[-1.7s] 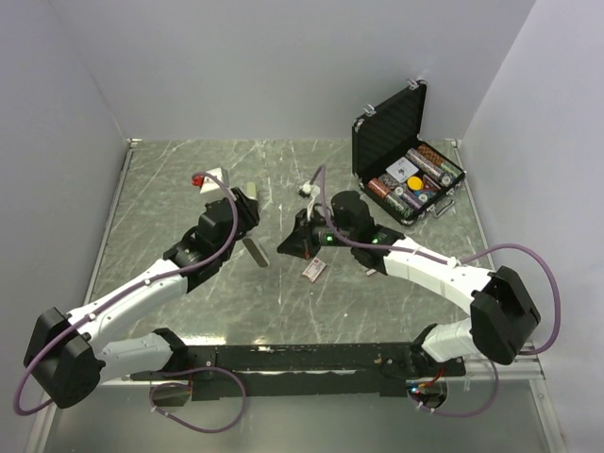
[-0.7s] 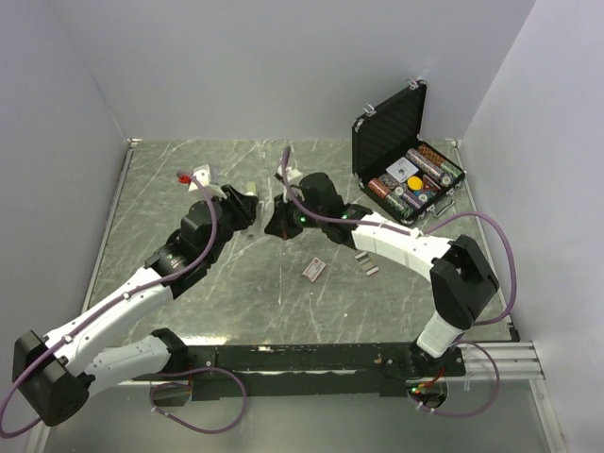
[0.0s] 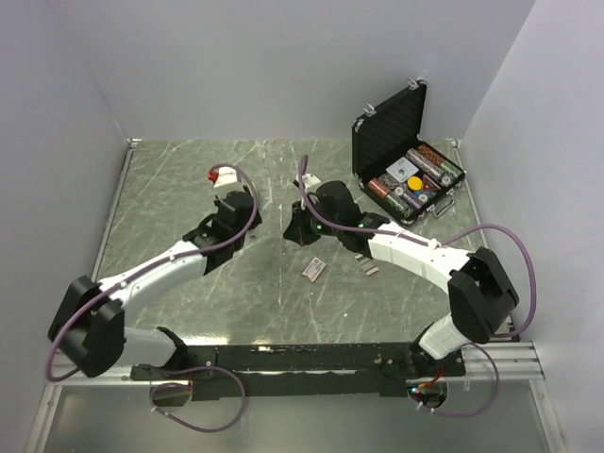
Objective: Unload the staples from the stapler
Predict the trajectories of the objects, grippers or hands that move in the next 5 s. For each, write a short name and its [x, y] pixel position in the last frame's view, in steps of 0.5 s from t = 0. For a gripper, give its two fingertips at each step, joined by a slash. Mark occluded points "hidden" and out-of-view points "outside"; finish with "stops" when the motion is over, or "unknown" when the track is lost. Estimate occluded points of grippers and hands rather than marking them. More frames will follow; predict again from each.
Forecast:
robot's left gripper: [244, 206]/[254, 204] [222, 184]/[231, 182] [221, 176]/[229, 174] [225, 178]/[233, 176] [230, 186]/[241, 184] [230, 182]/[248, 179] [246, 211]/[265, 209] [248, 224]/[266, 222] [258, 231]/[275, 230] stops
robot's right gripper: [285, 234]/[285, 234] [290, 245]/[290, 245] [292, 245]/[292, 245] [291, 246]/[291, 246] [289, 247]/[293, 245] [291, 248]/[301, 243] [313, 241]/[328, 236] [348, 234]/[367, 237] [365, 241]/[379, 246] [359, 245]/[370, 250] [342, 257]/[353, 260]

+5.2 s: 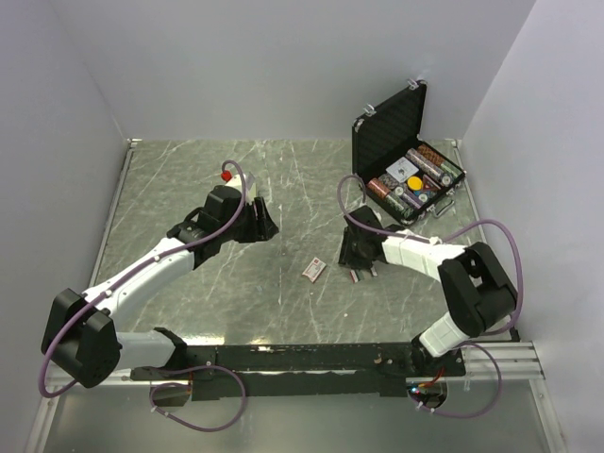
robot's left gripper: [261, 231]/[277, 230] [257, 231]/[274, 230] [230, 225]/[253, 223] [209, 222]/[242, 217] [205, 223]/[238, 217] [206, 224]/[239, 218] stops
robot's right gripper: [341, 263]/[353, 266] [321, 240]/[334, 240] [277, 256]/[292, 252] [271, 278]/[290, 272] [265, 285]/[285, 280] [267, 285]/[284, 281] [267, 286]/[282, 283] [272, 285]/[281, 283] [276, 285]/[279, 284] [283, 276]/[286, 275] [318, 251]/[321, 250]

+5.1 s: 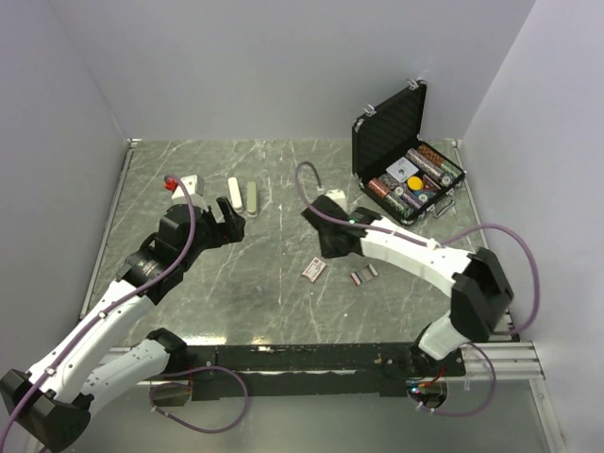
robot's left gripper: [211, 225]/[243, 220] [219, 227]/[251, 224] [224, 227]/[255, 224] [224, 227]/[256, 224] [225, 227]/[256, 224] [225, 227]/[256, 224] [225, 227]/[256, 224] [206, 221]/[238, 215] [183, 224]/[216, 215] stops
robot's right gripper: [331, 252]/[333, 251] [359, 260]/[361, 260] [364, 262]/[366, 262] [366, 269]/[368, 269] [366, 270]/[368, 270] [362, 267]/[370, 267] [329, 247]/[342, 245] [276, 269]/[290, 265] [248, 284]/[263, 277] [252, 292]/[267, 284] [253, 292]/[267, 284]

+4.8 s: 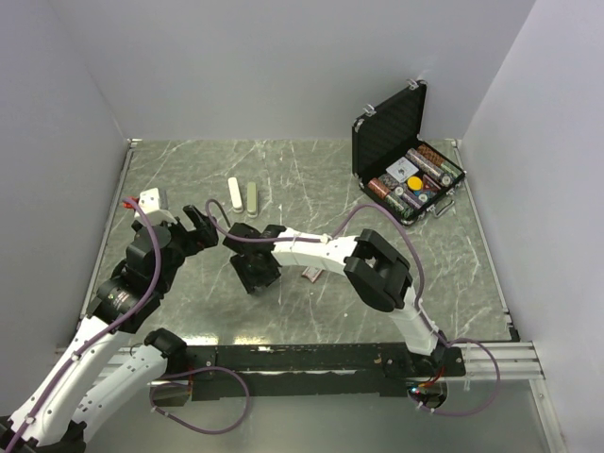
small staple strip: [260, 288] [260, 288] [260, 288] hidden hidden hidden hidden hidden hidden hidden [367, 275]
robot's left gripper: [181, 227]/[214, 218] [181, 227]/[214, 218] [180, 227]/[214, 218] [181, 227]/[214, 219] [187, 227]/[220, 220] [193, 226]/[226, 220] [199, 227]/[232, 222] [200, 227]/[233, 222] [200, 227]/[233, 222] [200, 227]/[233, 222] [216, 231]/[248, 229]
robot's right gripper: [251, 293]/[266, 285] [254, 290]/[265, 284] [257, 289]/[263, 286] [261, 288]/[264, 286] [300, 271]/[302, 270] [346, 264]/[349, 263] [366, 267]/[369, 267] [368, 272]/[370, 271] [365, 271]/[370, 271] [366, 271]/[371, 270] [375, 257]/[382, 258]

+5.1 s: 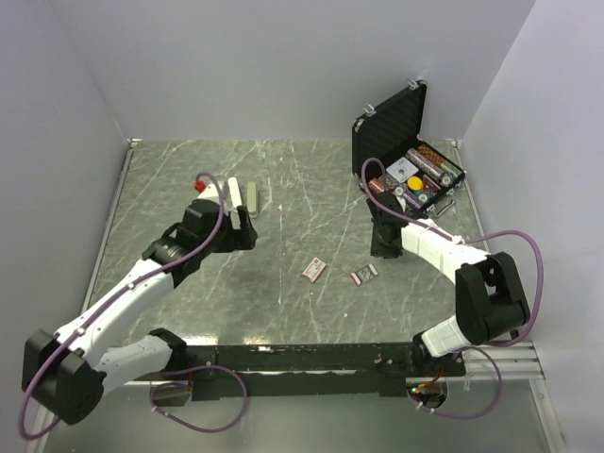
red and white staple box sleeve: [314, 270] [314, 270] [314, 270] [314, 270] [314, 270] [314, 270] [314, 270] [314, 270] [311, 274] [309, 280] [310, 281]
staple box inner tray: [364, 275] [364, 275] [364, 275] [363, 274] [360, 271] [358, 269] [353, 259] [335, 256] [332, 262] [333, 273] [334, 279]
small staple strip: [365, 274] [365, 274] [365, 274] [364, 274] [362, 271] [360, 270] [354, 260] [336, 257] [334, 263] [334, 273] [335, 279]
small staple strip: [367, 275] [367, 275] [367, 275] [365, 275] [363, 273] [361, 272] [355, 262] [338, 258] [335, 264] [335, 274] [337, 280]
robot's left gripper: [225, 236]/[256, 235] [250, 252]/[279, 250] [257, 254]/[286, 253] [259, 253]/[287, 253] [259, 254]/[288, 253] [264, 262]/[293, 264] [270, 279]/[292, 282] [279, 283]/[294, 286] [285, 282]/[294, 284] stops
robot's right gripper: [378, 255]/[384, 256] [374, 261]/[379, 262] [373, 263]/[377, 264] [371, 266]/[375, 266] [372, 267]/[373, 267] [371, 268]/[371, 268] [363, 256]/[363, 256] [346, 253]/[346, 253] [344, 259]/[344, 259] [344, 270]/[344, 270] [346, 275]/[346, 275]

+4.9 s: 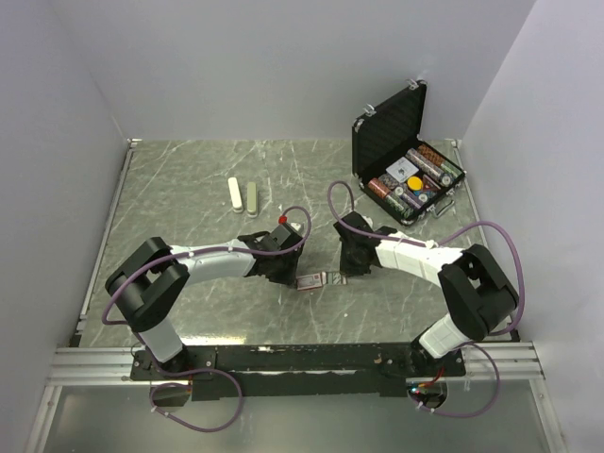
staple box inner tray: [334, 278] [333, 280] [330, 281] [321, 282] [314, 283] hidden hidden hidden hidden hidden hidden
robot's right gripper: [346, 274]/[346, 274] [345, 276]/[345, 276] [342, 278]/[342, 278] [333, 276]/[333, 276] [320, 278]/[320, 278] [321, 278]/[323, 278] [325, 272]/[328, 272] [331, 280]/[331, 280] [324, 282]/[324, 282] [323, 282]/[323, 282] [334, 260]/[337, 260]

